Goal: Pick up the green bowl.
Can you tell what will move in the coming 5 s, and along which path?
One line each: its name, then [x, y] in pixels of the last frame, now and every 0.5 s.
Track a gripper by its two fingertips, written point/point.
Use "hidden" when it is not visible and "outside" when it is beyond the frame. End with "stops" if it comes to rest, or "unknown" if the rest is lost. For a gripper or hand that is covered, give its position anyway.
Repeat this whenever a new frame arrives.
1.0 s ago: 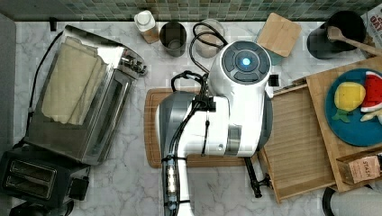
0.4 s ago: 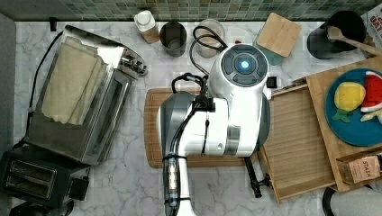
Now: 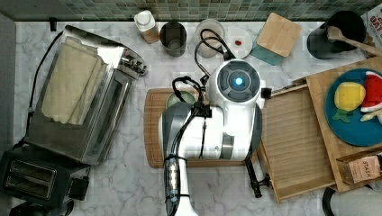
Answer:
green bowl: [181, 106] [181, 106] [181, 106] hidden hidden hidden [181, 106] [181, 106] [181, 105] [181, 112] [185, 113]
gripper: [216, 105]/[212, 100] [205, 119]/[202, 114] [196, 127]/[186, 108] [191, 119]/[178, 95] [189, 120]/[179, 97] [191, 130]/[181, 108] [192, 137]/[182, 116] [190, 132]/[181, 116] [187, 125]/[185, 121] [187, 135]/[185, 131] [190, 132]/[188, 127]

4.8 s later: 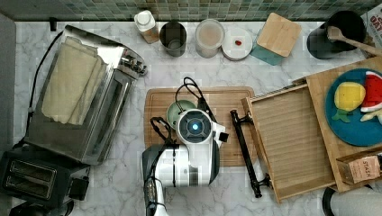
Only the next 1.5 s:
green bowl: [182, 115] [190, 109] [198, 98] [212, 88]
gripper: [188, 136]/[186, 132] [196, 133]/[195, 128] [204, 121]/[202, 116] [218, 111]/[216, 106]

